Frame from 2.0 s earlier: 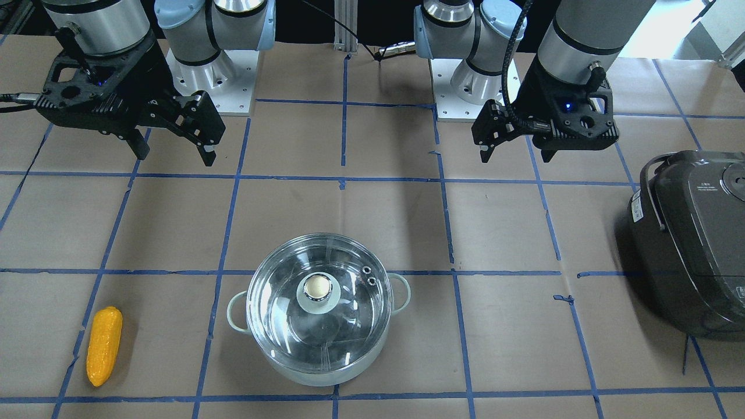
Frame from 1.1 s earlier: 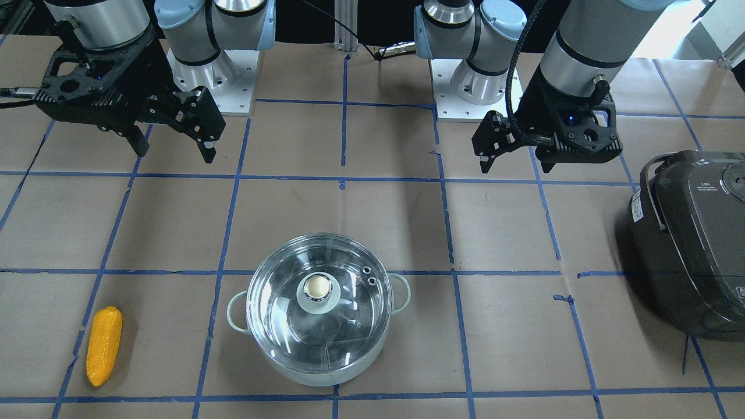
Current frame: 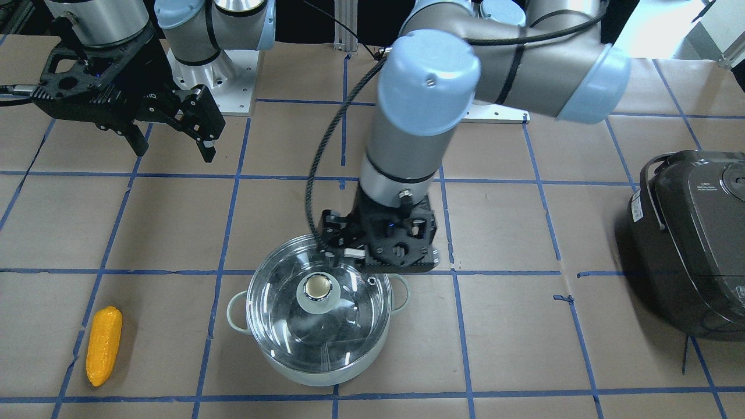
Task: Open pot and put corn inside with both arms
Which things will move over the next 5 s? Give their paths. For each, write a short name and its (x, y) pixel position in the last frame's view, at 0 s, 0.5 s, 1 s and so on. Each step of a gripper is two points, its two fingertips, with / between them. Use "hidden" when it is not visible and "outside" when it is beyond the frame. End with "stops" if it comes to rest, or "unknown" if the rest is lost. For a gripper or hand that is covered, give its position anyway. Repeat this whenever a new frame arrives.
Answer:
glass pot lid: (319, 299) (319, 299) (319, 299) (320, 298) (347, 303) (416, 319) (485, 336) (533, 348) stops
robot's left gripper: (360, 276)/(303, 279) (348, 283)/(294, 286) (346, 283)/(298, 286) (336, 285)/(307, 286) (375, 267)/(343, 267) (538, 295)/(508, 294) (556, 329)/(530, 328) (551, 334)/(524, 332) (564, 317)/(516, 317) (554, 235)/(501, 233) (537, 182)/(483, 177)
robot's right gripper: (209, 157)/(147, 152) (210, 156)/(149, 151) (211, 155)/(150, 150) (216, 155)/(154, 150) (219, 154)/(157, 149) (220, 153)/(158, 148) (220, 152)/(158, 148) (220, 151)/(159, 147) stops

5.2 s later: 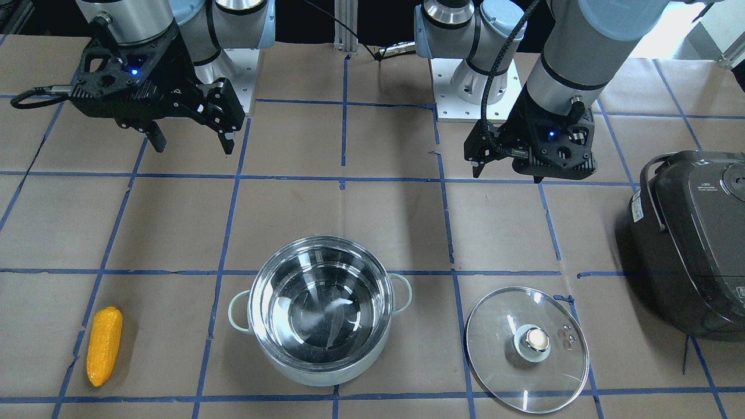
yellow corn cob: (104, 346) (104, 346) (104, 346) (104, 346) (104, 346) (139, 337) (183, 326) (236, 316) (315, 309) (326, 313) (327, 317)
robot's left gripper: (533, 179)/(478, 174) (530, 176)/(475, 171) (527, 174)/(472, 168) (529, 173)/(473, 168) (529, 172)/(473, 166) (531, 163)/(475, 157) (532, 163)/(476, 158) (534, 164)/(478, 158) (536, 165)/(480, 159) (538, 172)/(482, 166) (543, 194)/(489, 189)
robot's right gripper: (228, 150)/(166, 148) (224, 152)/(163, 149) (192, 226)/(135, 220) (146, 308)/(94, 304) (127, 335)/(78, 340) (123, 341)/(94, 344) (136, 328)/(115, 330) (274, 305)/(252, 307) (335, 303)/(315, 303) (340, 312)/(321, 313) (342, 311)/(312, 313)

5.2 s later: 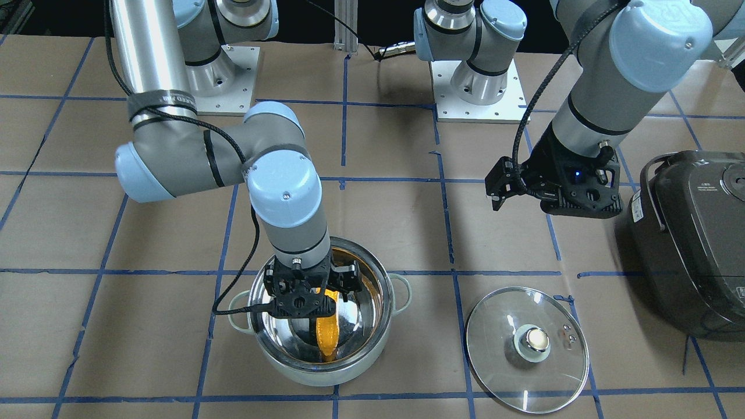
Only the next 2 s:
robot's left gripper: (549, 207)/(495, 203) (553, 256)/(500, 253) (557, 299)/(504, 297) (555, 211)/(498, 208) (533, 163)/(477, 159)
robot's right gripper: (341, 300)/(299, 302) (275, 218)/(218, 214) (230, 128)/(170, 124) (217, 117)/(154, 116) (216, 117)/(153, 117)

